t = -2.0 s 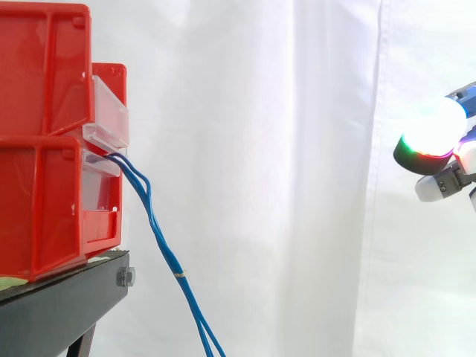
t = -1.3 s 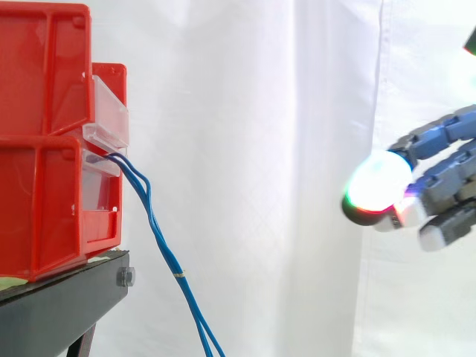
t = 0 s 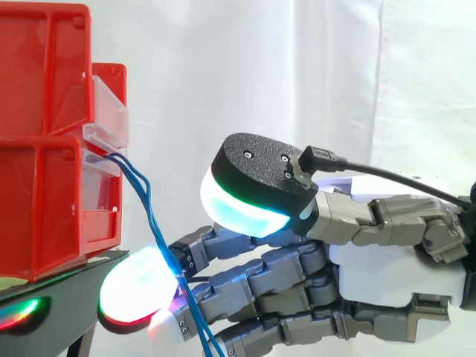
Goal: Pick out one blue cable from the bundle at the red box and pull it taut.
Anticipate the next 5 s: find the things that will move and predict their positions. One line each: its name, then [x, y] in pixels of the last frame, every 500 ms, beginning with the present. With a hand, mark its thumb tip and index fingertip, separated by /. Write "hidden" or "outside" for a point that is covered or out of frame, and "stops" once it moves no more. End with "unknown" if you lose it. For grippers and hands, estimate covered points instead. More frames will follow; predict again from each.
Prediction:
blue cable: [167, 251] [167, 251] [161, 250] [158, 248] [160, 247] [187, 239] [216, 238] [199, 244] [176, 250] [171, 251] [152, 251]
blue cable: [168, 251] [168, 251] [164, 250] [165, 249] [167, 247] [190, 241] [212, 234] [203, 237] [190, 243] [185, 244] [169, 248]
blue cable: [164, 251] [164, 251] [162, 250] [164, 250] [166, 248] [189, 242] [210, 235] [201, 239] [187, 244] [183, 246] [166, 250]
five-fingered robot hand: [214, 199]/[117, 297] [221, 225]/[123, 320] [213, 218]/[115, 311] [205, 225]/[117, 308] [202, 242]/[123, 309] [208, 231]/[152, 285] [227, 162]/[167, 247] [222, 178]/[161, 271] [213, 209]/[153, 303] [210, 226]/[156, 313] [206, 259]/[153, 338]

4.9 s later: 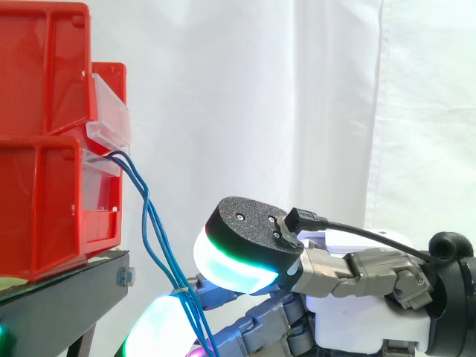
blue cable: [151, 251] [158, 250] [165, 249] [170, 248] [248, 238] [269, 228] [283, 224] [286, 221] stops
blue cable: [168, 248] [172, 248] [175, 247] [179, 246] [233, 222] [249, 210] [261, 208] [263, 202] [265, 197] [265, 198] [264, 201]
blue cable: [165, 250] [169, 249] [173, 248] [178, 248] [232, 223] [248, 212] [259, 209] [262, 203] [264, 197] [264, 199] [263, 202]
clear plastic flap: [109, 112] [109, 112] [108, 112] [108, 112] [110, 111] [120, 109] [124, 108] stops
five-fingered robot hand: [207, 259]/[152, 341] [203, 259]/[154, 325] [200, 259]/[155, 310] [199, 259]/[158, 299] [241, 217]/[215, 249] [262, 207]/[243, 237] [265, 195]/[251, 226] [268, 178]/[254, 224] [272, 162]/[257, 221] [271, 168]/[258, 222] [269, 178]/[259, 224]

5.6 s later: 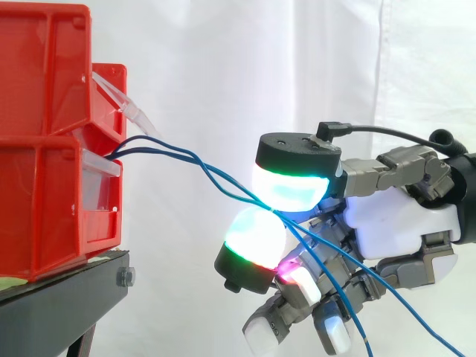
blue cable: [287, 220] [290, 218] [295, 207] [289, 204] [281, 205] [286, 209] [281, 214] [286, 216] [292, 216] [288, 215] [280, 213]
blue cable: [263, 205] [262, 201] [274, 194] [277, 195] [279, 193] [278, 195] [276, 201] [277, 205] [279, 204] [280, 203] [281, 201]
blue cable: [263, 205] [261, 202] [274, 194] [276, 195] [278, 194] [277, 195] [275, 201] [277, 205] [278, 205] [279, 204] [280, 201]
five-fingered robot hand: [267, 191]/[260, 227] [269, 190]/[259, 224] [278, 180]/[268, 213] [286, 186]/[279, 218] [307, 206]/[287, 226] [332, 227]/[286, 229] [303, 207]/[283, 235] [292, 200]/[286, 237] [295, 200]/[289, 236] [297, 197]/[289, 235] [297, 190]/[287, 234]

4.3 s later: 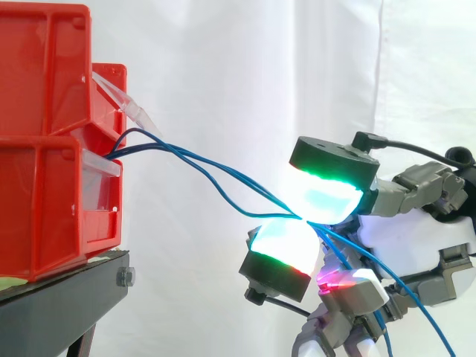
blue cable: [292, 216] [283, 214] [278, 214] [278, 215] [276, 217] [276, 214] [277, 214] [281, 218] [292, 219] [274, 222] [274, 222]
blue cable: [280, 204] [281, 201] [281, 202] [281, 204] [285, 210] [287, 213] [289, 217] [290, 224] [292, 232] [292, 206] [287, 210]
blue cable: [278, 205] [280, 202] [280, 203] [280, 205] [281, 209] [285, 213] [288, 218] [289, 225] [290, 233] [286, 209] [260, 228]
five-fingered robot hand: [297, 199]/[289, 236] [297, 192]/[288, 235] [293, 191]/[287, 236] [287, 195]/[287, 238] [292, 200]/[288, 239] [300, 205]/[290, 237] [308, 212]/[293, 237] [325, 227]/[297, 240] [357, 251]/[299, 239] [308, 203]/[293, 245] [299, 212]/[292, 245]

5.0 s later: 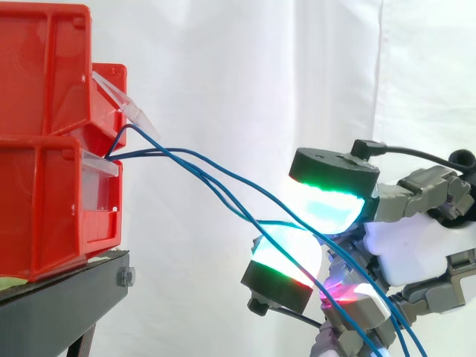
blue cable: [274, 222] [274, 222] [274, 225] [283, 220] [292, 215] [306, 197] [330, 141] [322, 122] [315, 102] [310, 91] [310, 91]
blue cable: [287, 210] [287, 206] [285, 206] [257, 216] [230, 226] [197, 235] [153, 237] [140, 238] [128, 239] [120, 239] [120, 239]
blue cable: [260, 228] [248, 228] [247, 227] [226, 231] [206, 236] [178, 240] [132, 242] [117, 242] [103, 242] [94, 242] [94, 242]
clear plastic flap: [126, 106] [125, 107] [125, 107] [122, 108] [120, 110] [116, 111] [109, 112] stops
five-fingered robot hand: [299, 212]/[292, 245] [301, 213]/[291, 245] [305, 219]/[293, 247] [334, 212]/[320, 239] [363, 206]/[348, 232] [376, 187]/[359, 211] [331, 127]/[313, 150] [319, 102]/[301, 128] [306, 77]/[289, 106] [299, 62]/[282, 93] [299, 62]/[282, 93]

